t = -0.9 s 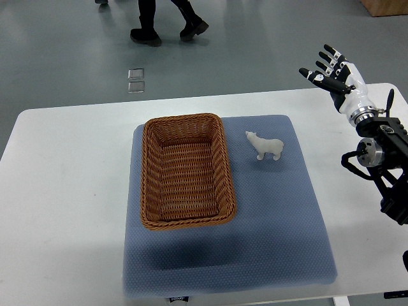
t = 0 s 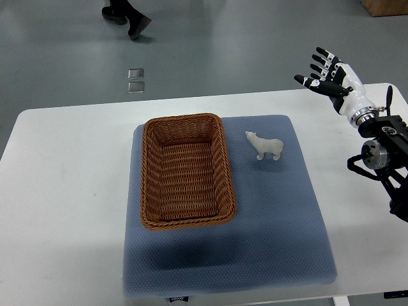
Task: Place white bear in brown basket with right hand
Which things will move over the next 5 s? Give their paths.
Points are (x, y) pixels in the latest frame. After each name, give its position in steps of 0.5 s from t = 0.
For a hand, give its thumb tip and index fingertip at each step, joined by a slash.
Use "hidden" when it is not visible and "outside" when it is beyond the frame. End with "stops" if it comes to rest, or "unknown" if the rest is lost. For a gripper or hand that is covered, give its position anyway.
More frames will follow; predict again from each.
white toy bear: (265, 146) (265, 146) (265, 146) (265, 146) (265, 146) (265, 146) (262, 143) (243, 127) (224, 111) (191, 139) (186, 160)
white and black robot hand: (296, 78)/(318, 49) (289, 87)/(308, 51) (282, 107)/(291, 68) (274, 135)/(269, 95) (270, 159)/(253, 117) (270, 162)/(254, 124) (262, 154)/(251, 128) (244, 138)/(234, 113) (226, 121)/(218, 98) (199, 147)/(185, 124) (204, 146)/(184, 120)

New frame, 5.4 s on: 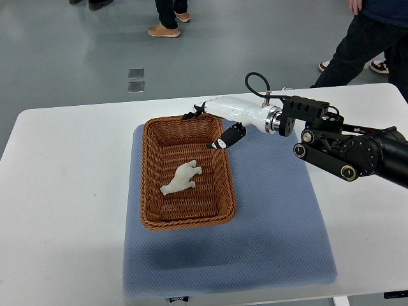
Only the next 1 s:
white and black robot hand: (208, 146)/(184, 117) (232, 85)/(235, 36) (272, 70)/(295, 40)

